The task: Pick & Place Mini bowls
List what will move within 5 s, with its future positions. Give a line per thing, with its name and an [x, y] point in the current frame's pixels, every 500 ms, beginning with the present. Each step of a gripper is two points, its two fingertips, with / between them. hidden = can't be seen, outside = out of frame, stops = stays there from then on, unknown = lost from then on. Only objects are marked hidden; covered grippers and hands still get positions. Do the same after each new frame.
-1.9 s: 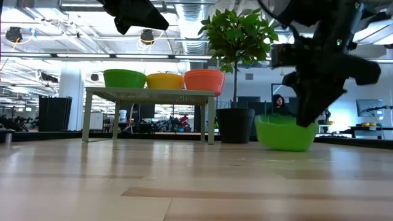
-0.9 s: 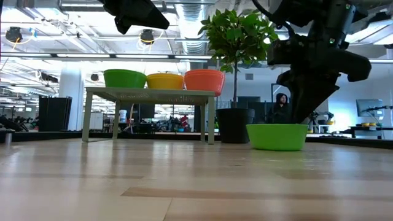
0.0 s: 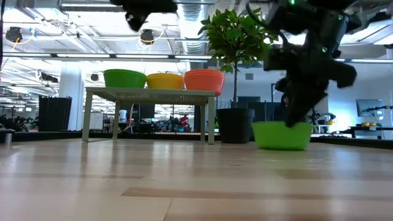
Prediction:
green mini bowl: [282, 136] [254, 131] [225, 131] [222, 125] [217, 122] [209, 121] [202, 121] [195, 121] [146, 44] [127, 20] [129, 59]
robot's left gripper: [175, 9]/[175, 8] [215, 43]/[215, 40] [216, 89]/[213, 87] [205, 114]/[202, 115] [209, 91]/[208, 92] [208, 94]/[206, 93] [200, 101]/[199, 101] [189, 104]/[188, 104] [133, 34]/[133, 34] [131, 8]/[131, 8] [135, 51]/[135, 51]
robot's right gripper: [288, 128]/[287, 128] [255, 100]/[255, 100] [233, 119]/[233, 119] [227, 108]/[227, 108] [220, 102]/[220, 102] [220, 101]/[220, 101] [217, 100]/[217, 100] [213, 95]/[211, 96] [213, 95]/[211, 96] [209, 94]/[207, 96] [208, 94]/[206, 95]

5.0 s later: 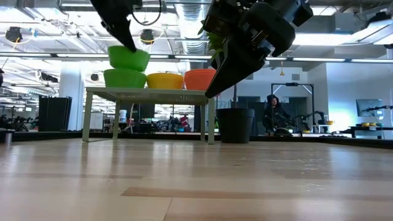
green mini bowl: [129, 59] [126, 65] [124, 72] [122, 76] stops
robot's left gripper: [135, 51]/[135, 51] [130, 63]/[130, 63] [132, 63]/[132, 63] [133, 62]/[135, 62] [142, 41]/[142, 38] [134, 27]/[132, 20] [131, 37]/[128, 31] [135, 31]/[132, 24] [138, 26]/[136, 19] [140, 23]/[137, 16] [141, 21]/[139, 13]
robot's right gripper: [208, 94]/[206, 95] [209, 93]/[207, 95] [209, 93]/[207, 95] [209, 93]/[207, 95] [211, 91]/[209, 93] [203, 70]/[201, 73] [255, 64]/[246, 72] outside outside outside outside

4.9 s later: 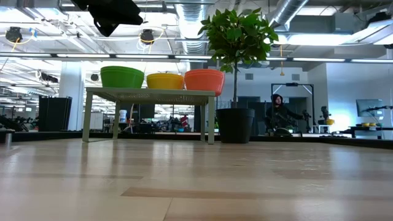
yellow mini bowl: hidden hidden [284, 114] [242, 100] [223, 95] [211, 92] [200, 88] [181, 62] [171, 32] [164, 56] [165, 72]
robot's left gripper: [141, 22]/[138, 14] [146, 13]/[142, 5] [160, 42]/[152, 37] [203, 56]/[198, 52] [205, 57]/[200, 52] [194, 68]/[190, 64] [185, 68]/[184, 68] [160, 62]/[160, 62] [166, 11]/[166, 11] [169, 48]/[169, 48] [170, 65]/[170, 65]
robot's right gripper: outside outside [293, 88]/[293, 88] [251, 74]/[251, 74] [231, 76]/[231, 76] [224, 60]/[223, 60] [214, 54]/[210, 60] [239, 3]/[235, 10] [266, 43]/[262, 47] [260, 52]/[258, 56] [259, 53]/[257, 57]

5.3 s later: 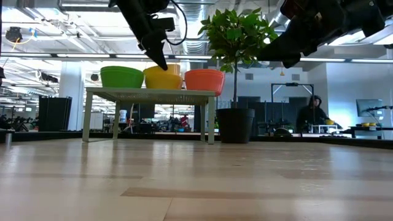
robot's left gripper: [165, 69]/[165, 69] [166, 68]/[167, 68] [174, 50]/[175, 50] [95, 39]/[92, 29] outside outside outside outside outside outside outside
robot's right gripper: [259, 53]/[257, 57] [259, 53]/[257, 57] [259, 54]/[257, 57] [262, 52]/[260, 56] [263, 49]/[260, 54] [257, 55]/[256, 58] [259, 53]/[257, 57] [259, 53]/[257, 57] [259, 53]/[257, 57] [259, 53]/[257, 57] [256, 40]/[254, 45]

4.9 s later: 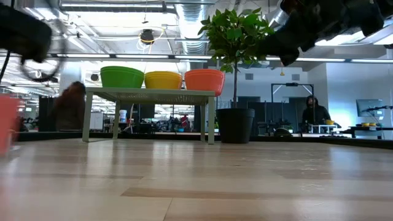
coral mini bowl: [1, 125] [142, 98] [181, 88] [180, 95] [202, 97] [233, 76] [232, 35] [205, 42] [204, 51] [205, 60] [205, 73]
robot's left gripper: outside [128, 99]/[128, 98] [162, 89]/[163, 89] [159, 91]/[160, 91] [164, 88]/[167, 85] [165, 87]/[168, 85] [169, 38]/[168, 37] [137, 5]/[137, 3] [137, 3]/[136, 2] stops
robot's right gripper: [257, 47]/[255, 52] [258, 8]/[251, 13] [202, 61]/[194, 57] [191, 98]/[185, 89] [196, 104]/[195, 103] [239, 85]/[239, 84] [230, 33]/[230, 33] [201, 37]/[201, 37] [193, 56]/[193, 56] [199, 61]/[199, 61] [197, 65]/[198, 66]

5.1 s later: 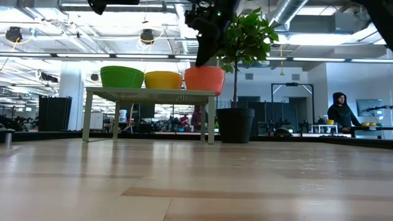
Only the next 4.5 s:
robot's left gripper: [138, 1]/outside [139, 0]/outside outside [105, 27]/[104, 26] [92, 19]/[91, 18] [93, 28]/[92, 26] [98, 35]/[97, 34] [101, 50]/[100, 49] [103, 62]/[102, 61] [103, 68]/[102, 68]
robot's right gripper: [196, 67]/[197, 68] [196, 30]/[197, 31] outside [300, 23]/[297, 27] [321, 41]/[317, 45] [312, 58]/[310, 61] [309, 59]/[307, 62] stops

